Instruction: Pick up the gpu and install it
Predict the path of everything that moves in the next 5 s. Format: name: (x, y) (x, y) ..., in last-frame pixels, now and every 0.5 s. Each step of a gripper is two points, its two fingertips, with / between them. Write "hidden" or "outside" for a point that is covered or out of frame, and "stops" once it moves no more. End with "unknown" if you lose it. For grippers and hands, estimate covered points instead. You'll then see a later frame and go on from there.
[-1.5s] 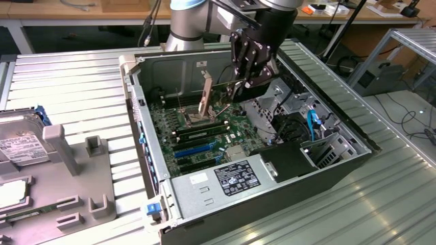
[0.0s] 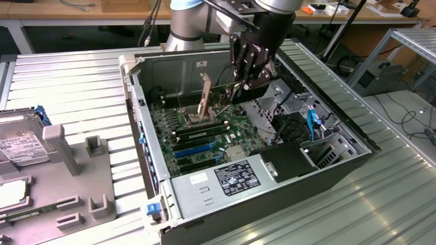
graphics card with black fan: (235, 95) (235, 95) (234, 96) (234, 96) (234, 97) (234, 97) (234, 97) (232, 98) (229, 99) (227, 100) (224, 101)
gripper: (237, 88)/(241, 93) (236, 88)/(241, 94) (236, 89)/(240, 95) (236, 90)/(240, 96) (235, 90)/(239, 96) (235, 91)/(239, 96) (235, 91)/(239, 97) (233, 92)/(237, 98) (230, 93)/(235, 99) (228, 94)/(232, 100) (226, 94)/(230, 100)

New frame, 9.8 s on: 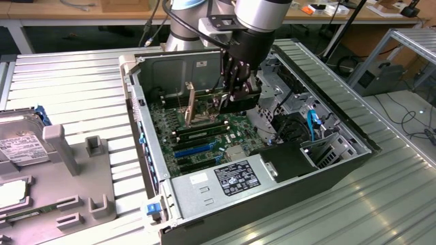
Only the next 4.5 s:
graphics card with black fan: (223, 103) (223, 104) (223, 104) (222, 105) (221, 106) (219, 108) (216, 110) (214, 113) (212, 116) (210, 120)
gripper: (226, 98)/(229, 104) (226, 98)/(229, 104) (225, 99)/(228, 105) (225, 99)/(228, 105) (224, 100)/(227, 106) (221, 102)/(224, 108) (220, 104)/(223, 110) (217, 107)/(220, 113) (215, 109)/(218, 115) (212, 114)/(215, 121)

